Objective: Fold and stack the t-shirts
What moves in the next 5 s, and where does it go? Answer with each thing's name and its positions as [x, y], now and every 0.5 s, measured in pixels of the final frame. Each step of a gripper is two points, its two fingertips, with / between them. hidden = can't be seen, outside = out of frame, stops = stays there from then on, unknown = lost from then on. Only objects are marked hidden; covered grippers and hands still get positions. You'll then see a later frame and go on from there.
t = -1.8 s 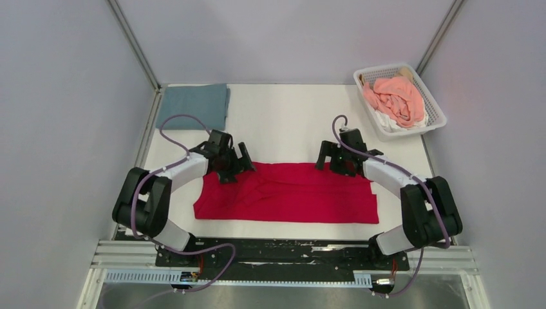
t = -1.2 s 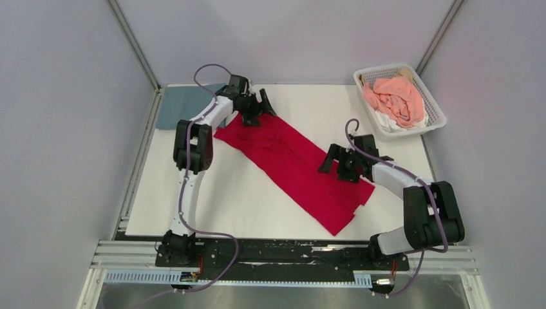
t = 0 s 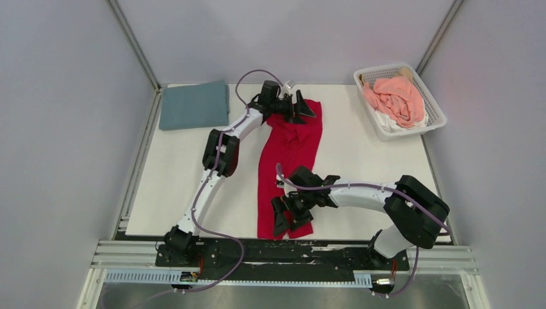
red t-shirt: [288, 168] [284, 165] [284, 165] [284, 165] [284, 165] [284, 167] [283, 173] [283, 161] [282, 152] [282, 148] [282, 144]
robot's left gripper: [305, 122]/[314, 115] [284, 107]/[296, 100] [271, 101]/[287, 98] [245, 215]/[263, 212] [256, 231]/[267, 229] [263, 233]/[263, 233] [256, 241]/[256, 241] [264, 209]/[264, 209] [260, 165]/[260, 165] [257, 148]/[257, 148] [249, 148]/[262, 142]
robot's right gripper: [274, 235]/[291, 230] [280, 228]/[296, 220] [298, 207]/[320, 207] [307, 224]/[321, 225] [307, 229]/[314, 230] [312, 231]/[313, 231] [315, 240]/[316, 240] [304, 209]/[304, 209] [305, 162]/[306, 162] [308, 146]/[309, 146] [304, 140]/[313, 144]

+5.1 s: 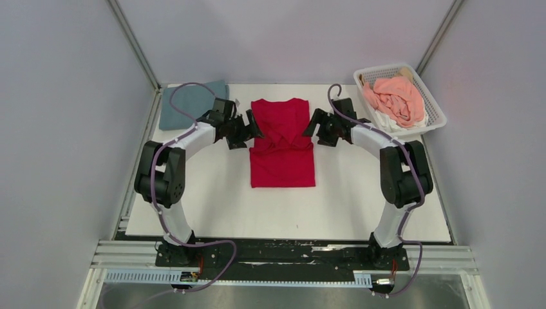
robot's left gripper: [247, 145]/[264, 137] [237, 174]/[255, 165] [232, 189]/[249, 179] [237, 187]/[253, 177] [236, 189]/[253, 179] [237, 189]/[253, 179] [250, 175]/[259, 168] [255, 177]/[261, 173] [257, 175]/[257, 175] stops
robot's right gripper: [303, 135]/[318, 142] [284, 154]/[302, 155] [273, 130]/[292, 132] [281, 129]/[300, 131] [249, 147]/[265, 146] [259, 123]/[277, 124] [314, 148]/[332, 155] [312, 154]/[330, 161] [309, 162]/[323, 167] [305, 168]/[315, 172] [311, 174]/[312, 174]

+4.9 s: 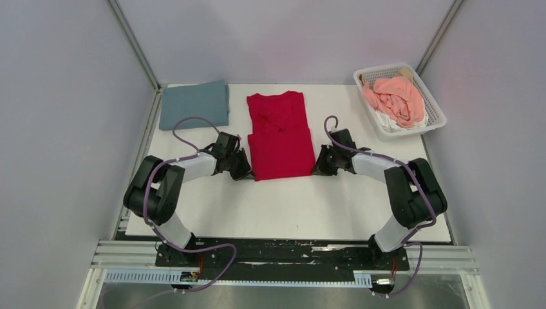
red t-shirt: [280, 137] [280, 159] [282, 171] [285, 171] [284, 169] [279, 167] [280, 165] [280, 161] [281, 160] stops
robot's left gripper: [256, 177]/[256, 177] [250, 186]/[250, 186] [250, 188]/[250, 188] [254, 162]/[254, 162] [248, 151]/[248, 151] [244, 149]/[244, 149] [245, 147]/[245, 147] [245, 136]/[245, 136] [233, 136]/[248, 126] [251, 135]/[266, 127] [252, 140]/[267, 130]
robot's right gripper: [312, 172]/[313, 172] [310, 187]/[311, 187] [316, 185]/[316, 185] [319, 162]/[319, 162] [317, 150]/[317, 150] [313, 148]/[313, 148] [313, 143]/[313, 143] [311, 133]/[311, 134] [308, 119]/[320, 127] [283, 142]/[296, 147] [289, 148]/[302, 155]

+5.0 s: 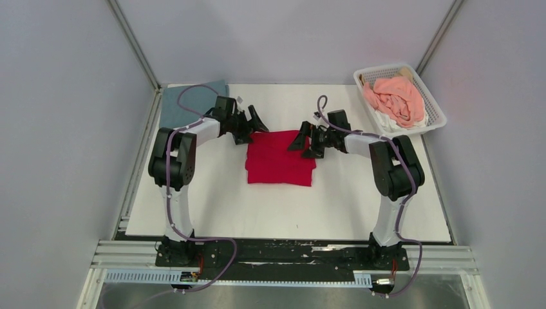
red t-shirt: [280, 157] [280, 157] [280, 157] [287, 158] [267, 142] [233, 116] [221, 100] [216, 92] [206, 78] [210, 82] [204, 89]
robot's left gripper: [252, 140]/[267, 130] [237, 130]/[255, 123] [240, 158]/[258, 151] [263, 156]/[270, 154] [260, 143]/[260, 143] [217, 109]/[217, 109] [206, 87]/[206, 87] [203, 75]/[203, 75] [197, 63]/[197, 63] [202, 68]/[202, 68] [193, 78]/[193, 78]
robot's right gripper: [289, 148]/[302, 155] [306, 134]/[325, 139] [337, 138]/[361, 146] [343, 138]/[367, 146] [347, 140]/[372, 149] [346, 142]/[371, 149] [346, 143]/[371, 151] stops

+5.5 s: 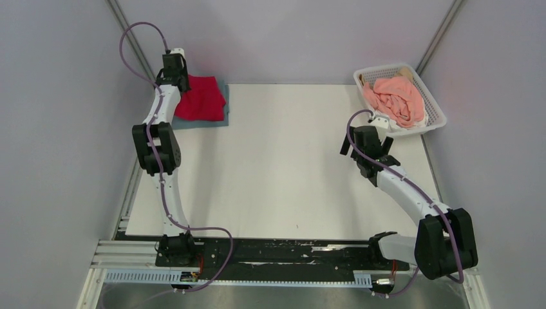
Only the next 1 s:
robot's left gripper: [182, 87]/[182, 87] [165, 87]/[187, 85] [188, 107]/[210, 101]

